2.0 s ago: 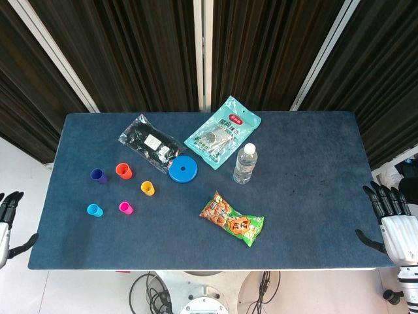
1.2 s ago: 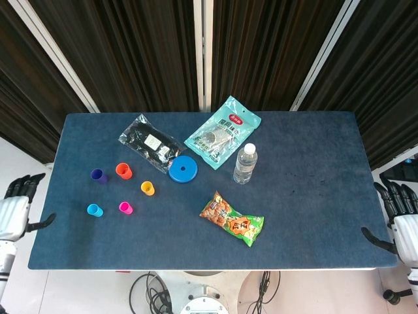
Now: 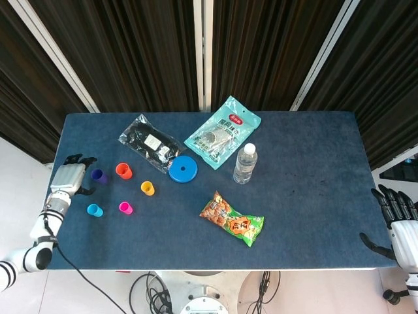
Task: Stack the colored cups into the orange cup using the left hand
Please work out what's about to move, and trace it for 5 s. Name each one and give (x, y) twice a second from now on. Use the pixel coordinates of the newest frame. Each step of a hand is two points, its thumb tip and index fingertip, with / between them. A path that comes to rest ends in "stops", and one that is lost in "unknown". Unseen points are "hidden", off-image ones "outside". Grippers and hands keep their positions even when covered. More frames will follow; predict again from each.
purple cup: (99, 176) (99, 176) (99, 176) (103, 171) (111, 159) (118, 164) (121, 167) (123, 170) stops
left robot hand: (95, 188)/(97, 160) (95, 187)/(97, 166) (97, 184)/(98, 167) (100, 177)/(100, 162) (108, 166)/(108, 151) (116, 170)/(116, 156) (118, 174)/(118, 159) (124, 175)/(125, 147) (140, 191)/(145, 164) (145, 195)/(150, 174) (146, 195)/(150, 178)

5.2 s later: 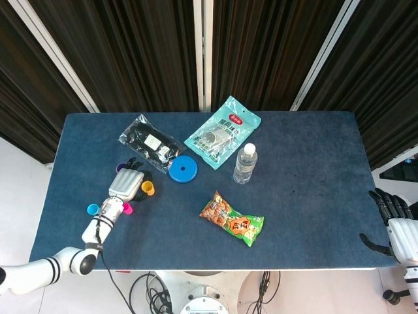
yellow cup: (148, 188) (139, 178) (123, 169) (115, 165) (120, 167) (123, 169) stops
left robot hand: (146, 194)/(150, 180) (138, 185)/(140, 170) (123, 176)/(122, 161) (115, 172)/(113, 158) (118, 174)/(118, 155) (114, 176)/(114, 147) (96, 203)/(96, 176) (94, 218)/(95, 194) (97, 217)/(98, 198) (95, 216)/(95, 201) (94, 213)/(92, 199)
right robot hand: (361, 234)/(369, 191) (361, 233)/(371, 191) (360, 234)/(369, 191) (359, 234)/(367, 191) (359, 234)/(367, 190) (358, 231)/(366, 188) (347, 230)/(352, 188) (344, 230)/(347, 188) (346, 231)/(349, 188) stops

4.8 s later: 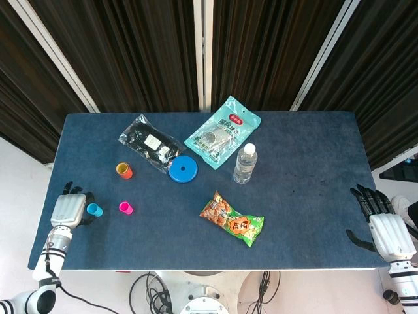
light blue cup: (95, 210) (94, 201) (110, 175) (116, 167) (119, 166) (123, 169) stops
pink cup: (126, 208) (126, 208) (126, 208) (126, 208) (126, 208) (126, 208) (126, 208) (126, 208) (126, 208) (126, 206) (116, 183)
left robot hand: (94, 216)/(93, 201) (93, 209)/(92, 194) (110, 181)/(107, 167) (116, 174)/(114, 160) (118, 172)/(116, 156) (118, 182)/(119, 154) (117, 216)/(123, 191) (120, 219)/(126, 196) (123, 216)/(126, 198) (123, 213)/(126, 198) (115, 190)/(114, 176)

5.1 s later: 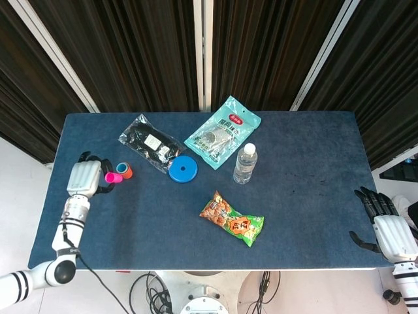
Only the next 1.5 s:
pink cup: (114, 178) (113, 166) (119, 167) (122, 168)
left robot hand: (113, 184)/(111, 170) (113, 172)/(111, 159) (118, 172)/(115, 151) (120, 172)/(115, 139)

